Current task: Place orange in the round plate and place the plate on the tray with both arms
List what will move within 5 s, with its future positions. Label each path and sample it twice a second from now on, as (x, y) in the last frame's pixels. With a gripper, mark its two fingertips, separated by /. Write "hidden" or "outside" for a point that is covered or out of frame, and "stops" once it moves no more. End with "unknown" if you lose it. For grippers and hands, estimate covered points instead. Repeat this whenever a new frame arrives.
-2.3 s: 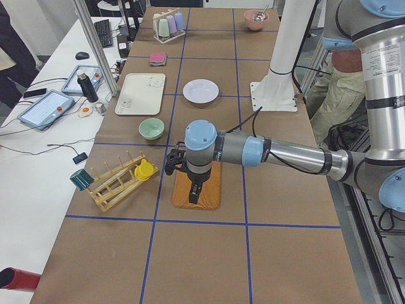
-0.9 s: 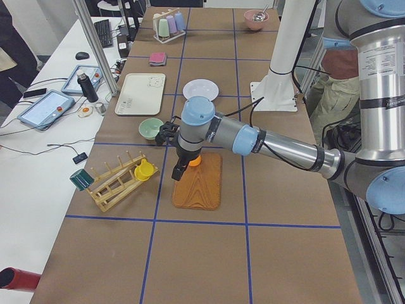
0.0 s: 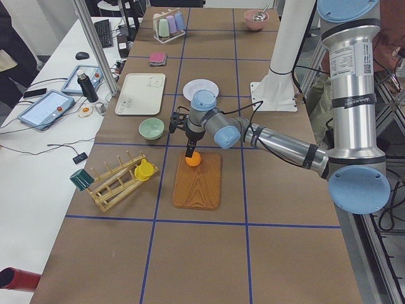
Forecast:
orange: (193, 158) (193, 158) (193, 158) (193, 158) (193, 158) (194, 158) (193, 148) (191, 131) (193, 103) (199, 90) (203, 89)
robot's left gripper: (189, 156)/(193, 140) (192, 154)/(196, 140) (189, 159)/(192, 146) (191, 162)/(194, 149) (191, 165)/(195, 152) (192, 167)/(195, 154) (192, 163)/(195, 152) (189, 137)/(193, 126) (194, 105)/(195, 96) (199, 96)/(199, 88) (206, 97)/(206, 88)
robot's right gripper: (205, 6)/(203, 1) (205, 6)/(203, 1) (205, 6)/(204, 1) (205, 6)/(203, 1) (205, 6)/(203, 1) (205, 6)/(203, 1) (205, 6)/(203, 1) (203, 6)/(202, 1) (202, 6)/(200, 3) (201, 9)/(199, 6) (200, 12)/(199, 9)

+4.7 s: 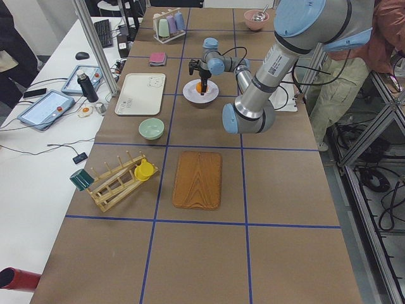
orange: (202, 87) (205, 90) (206, 90) (206, 90) (206, 90) (206, 90) (206, 90) (206, 90) (205, 90) (196, 91) (184, 93)
round white plate: (201, 91) (201, 91) (201, 91) (201, 91) (201, 91) (201, 91) (201, 91) (200, 91) (199, 91) (196, 90) (191, 89)
robot's left gripper: (202, 96)/(202, 88) (205, 95)/(205, 86) (195, 94)/(197, 84) (168, 119)/(177, 109) (149, 166)/(164, 152) (151, 200)/(165, 182) (156, 205)/(169, 185) stops
robot's right gripper: (201, 10)/(199, 7) (199, 13)/(198, 10) (193, 16)/(195, 16) (190, 28)/(194, 30) (197, 46)/(203, 50) (209, 65)/(215, 70) (210, 76)/(216, 80) (208, 82)/(215, 86) (209, 86)/(211, 87) (207, 86)/(208, 87) (201, 80)/(202, 81)

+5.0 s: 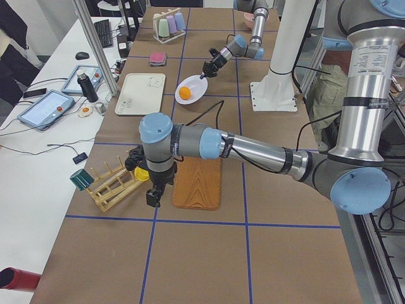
orange: (184, 93) (175, 81) (162, 82) (150, 85) (137, 87) (138, 87) stops
round white plate: (191, 89) (181, 80) (168, 82) (155, 85) (142, 88) stops
robot's left gripper: (157, 206)/(170, 186) (158, 206)/(171, 186) (173, 207)/(182, 186) (177, 205)/(185, 184) (176, 205)/(185, 183) (176, 204)/(185, 183) (177, 206)/(186, 184) (180, 208)/(188, 187) (186, 213)/(193, 190) (190, 216)/(197, 193) (192, 217)/(199, 195)
robot's right gripper: (201, 80)/(202, 81) (194, 73)/(194, 73) (176, 71)/(176, 71) (160, 78)/(160, 79) (155, 81)/(156, 82) (164, 78)/(171, 81) (167, 64)/(172, 59) (174, 35)/(174, 27) (189, 13)/(186, 7) (202, 8)/(200, 3) (207, 8)/(206, 3)

